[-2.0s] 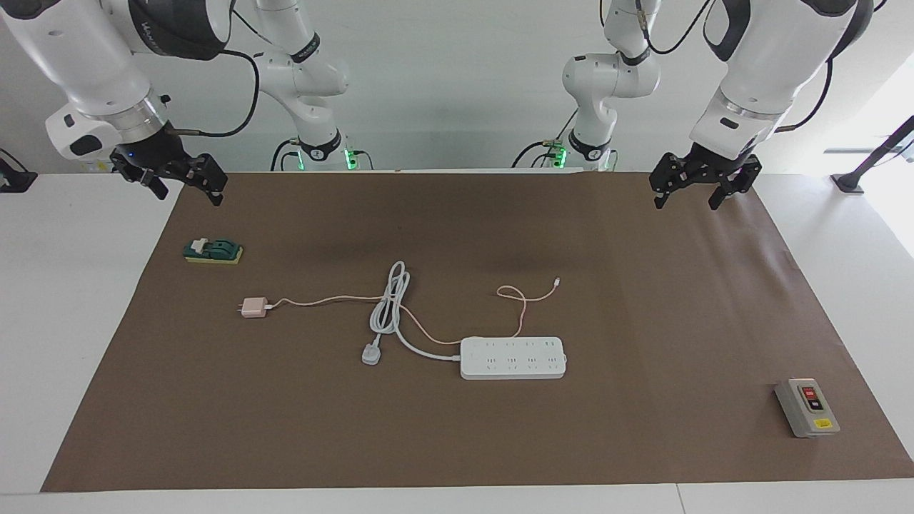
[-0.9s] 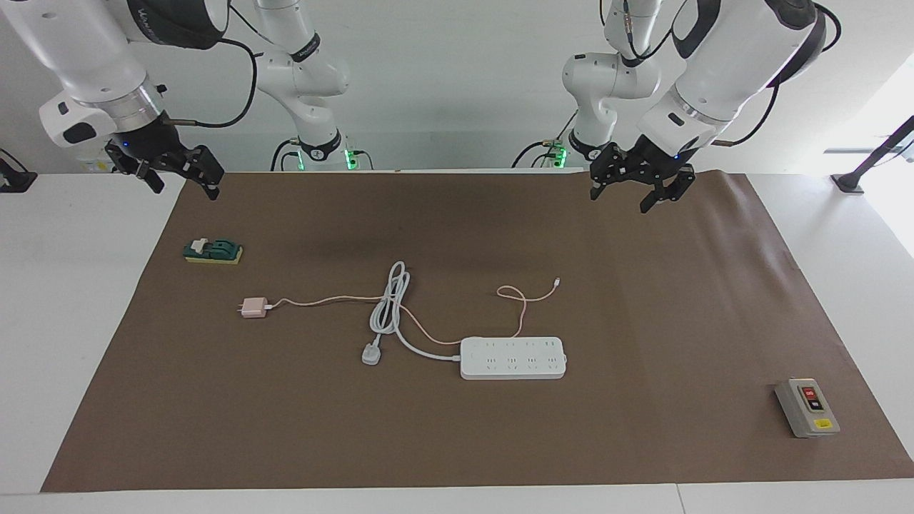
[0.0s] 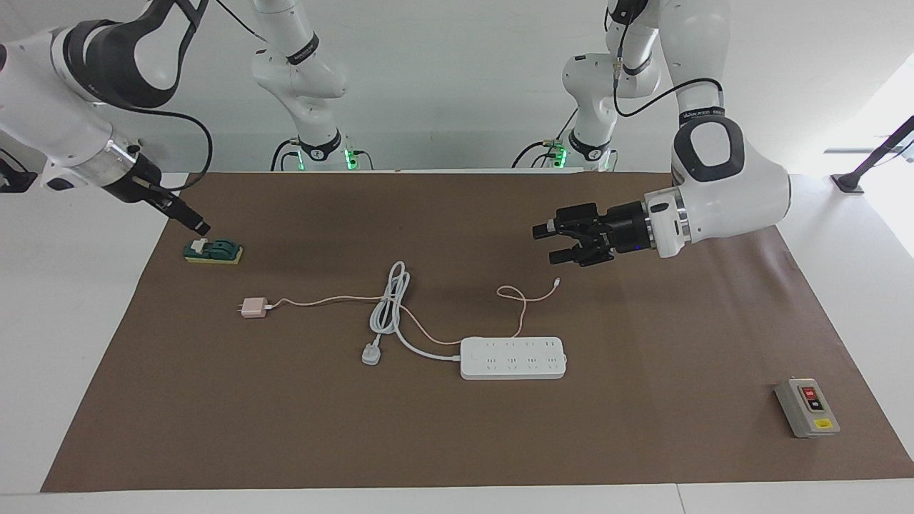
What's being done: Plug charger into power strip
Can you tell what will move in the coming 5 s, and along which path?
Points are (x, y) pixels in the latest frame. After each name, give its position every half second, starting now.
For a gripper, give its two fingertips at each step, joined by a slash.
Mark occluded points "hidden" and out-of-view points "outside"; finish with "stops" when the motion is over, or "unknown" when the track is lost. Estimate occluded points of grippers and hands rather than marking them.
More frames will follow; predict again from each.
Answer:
pink charger with cable: (254, 307) (254, 307) (254, 307) (254, 307) (254, 307) (254, 307) (257, 312) (269, 311) (308, 309) (383, 299) (450, 288)
robot's left gripper: (536, 235)/(550, 259) (535, 245)/(535, 270) (531, 255)/(526, 278) (510, 271)/(506, 295) stops
robot's right gripper: (174, 210)/(203, 228) (209, 253)/(214, 283) (232, 277)/(229, 310) (243, 291)/(236, 324) (250, 298)/(243, 331) (254, 302)/(246, 333) (256, 309)/(252, 326) (267, 306)/(265, 323) (320, 299)/(319, 318) (389, 293)/(389, 313) (448, 282)/(450, 301)

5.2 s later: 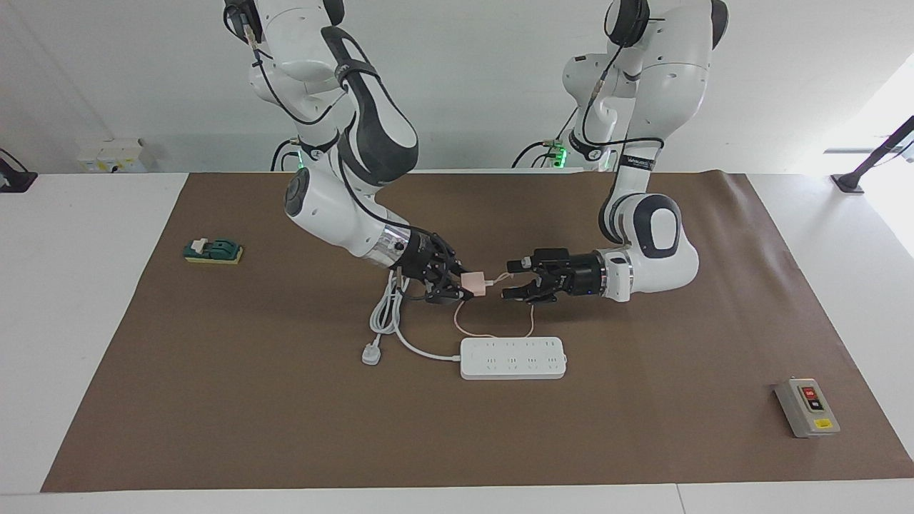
pink charger with cable: (473, 284) (491, 281) (499, 285) (500, 287) (500, 287) (541, 309) (601, 289) (638, 260) (647, 243) (653, 242) (650, 249)
robot's left gripper: (511, 269)/(507, 294) (509, 274)/(505, 300) (506, 274)/(503, 299) (498, 281)/(497, 293) (498, 282)/(497, 292) (553, 310)/(555, 318) (616, 290)/(622, 293) (633, 247)/(644, 247) (638, 234)/(650, 232) (640, 239)/(650, 233) (646, 263)/(652, 252)
robot's right gripper: (462, 279)/(464, 297) (486, 274)/(488, 293) (491, 280)/(493, 298) (492, 280)/(494, 298) (491, 280)/(493, 299) (466, 276)/(465, 316) (389, 264)/(390, 303) (303, 246)/(317, 277) (244, 237)/(280, 250) (198, 217)/(247, 218) (177, 187)/(230, 186)

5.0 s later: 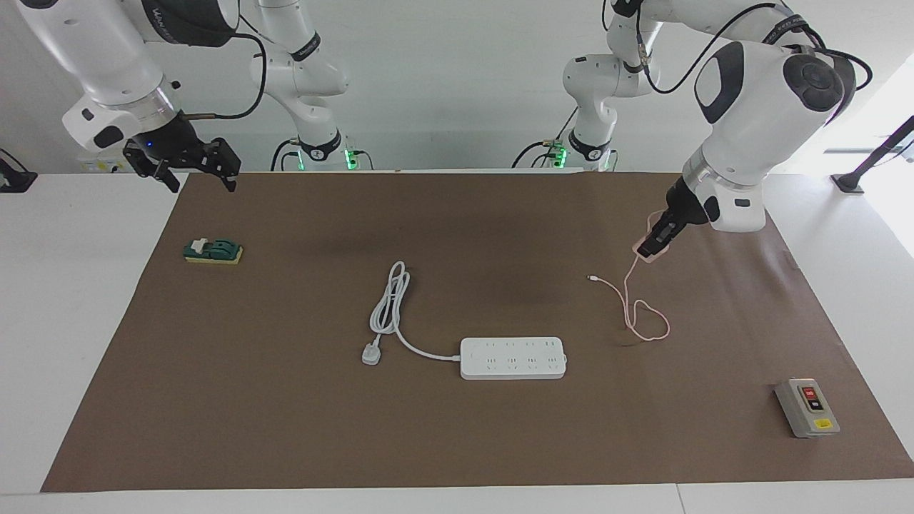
pink charger with cable: (650, 250) (624, 284) (580, 298) (559, 314) (556, 324) (554, 330) stops
robot's left gripper: (646, 268)/(651, 257) (629, 294)/(627, 280) (568, 311)/(565, 298) (562, 326)/(560, 313) (560, 333)/(558, 320) (557, 345)/(554, 333) stops

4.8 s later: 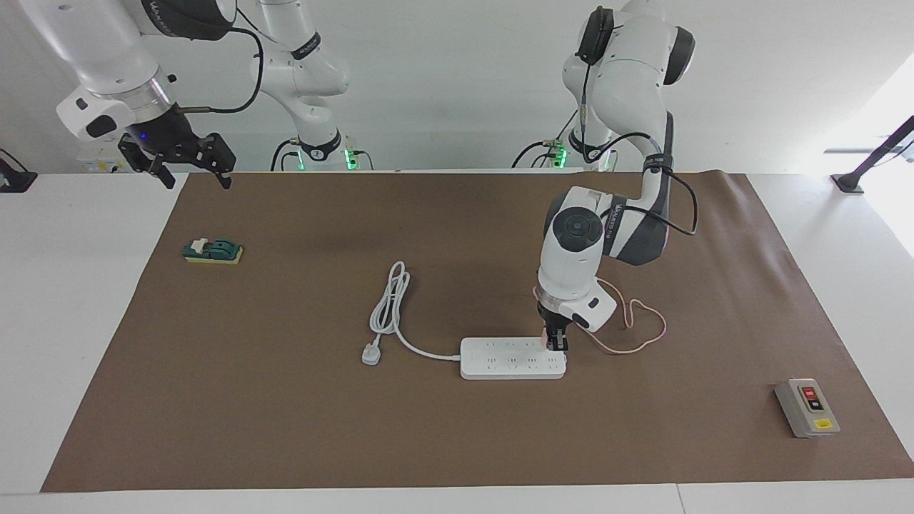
robot's left gripper: (553, 345)/(551, 332) (554, 344)/(552, 331) (553, 346)/(551, 333) (553, 346)/(551, 334) (574, 358)/(567, 324) (658, 324)/(646, 285) (704, 265)/(726, 233) (748, 193)/(786, 180) (730, 185)/(772, 175) (730, 194)/(771, 184) (734, 194)/(776, 184)

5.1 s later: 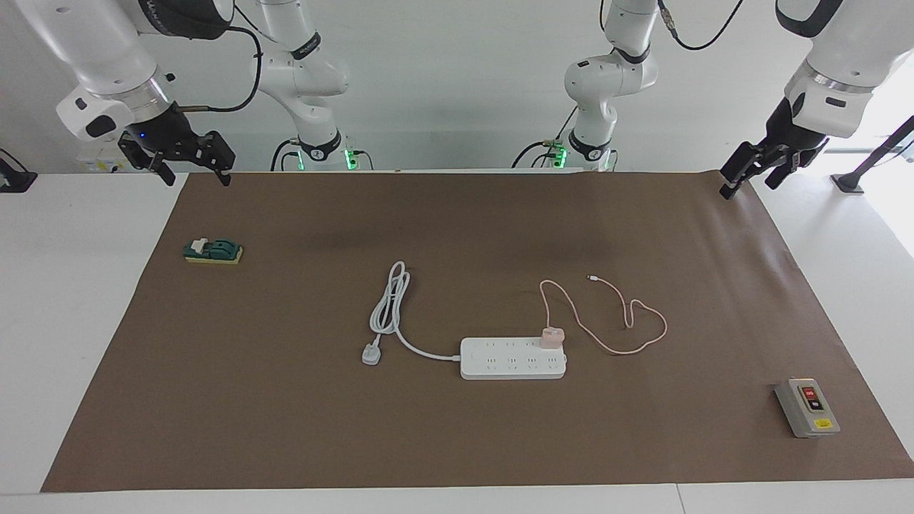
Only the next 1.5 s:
robot's left gripper: (728, 194)/(770, 184) (696, 193)/(740, 186) (689, 204)/(734, 198) (689, 204)/(737, 203)

